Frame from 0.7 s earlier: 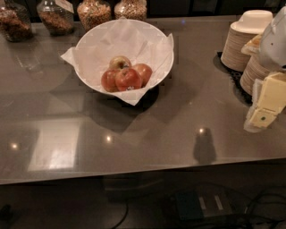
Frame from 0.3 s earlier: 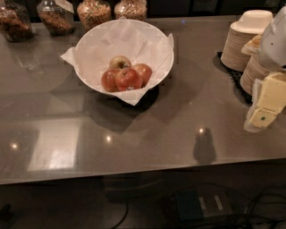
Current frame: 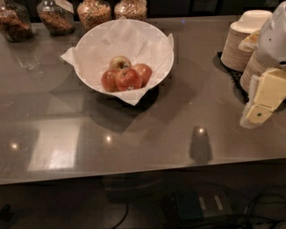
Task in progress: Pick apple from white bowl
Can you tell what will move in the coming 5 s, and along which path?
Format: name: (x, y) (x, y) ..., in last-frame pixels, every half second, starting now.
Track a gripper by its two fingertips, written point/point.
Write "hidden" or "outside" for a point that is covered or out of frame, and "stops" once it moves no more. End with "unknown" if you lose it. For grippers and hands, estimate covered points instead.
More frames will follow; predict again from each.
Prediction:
robot gripper with yellow fingers: (247, 125)/(240, 47) (219, 104)/(222, 33) (192, 82)/(203, 21) (168, 65)/(186, 14) (154, 56)/(176, 13) (138, 58)/(164, 21) (126, 60)/(156, 27) (119, 66)/(152, 36) (119, 75)/(148, 47) (120, 82)/(145, 56) (119, 84)/(143, 58)

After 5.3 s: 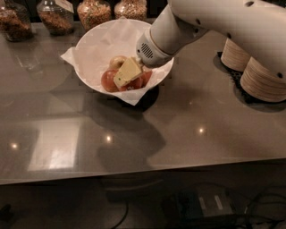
robot gripper with yellow fingers: (118, 86)/(142, 60) (119, 88)/(140, 63) (119, 89)/(138, 65) (118, 90)/(137, 66) (118, 91)/(135, 68) (116, 90)/(134, 67) (114, 89)/(133, 66) (113, 89)/(132, 66) (113, 90)/(131, 68) (116, 92)/(133, 71) (118, 93)/(134, 73)

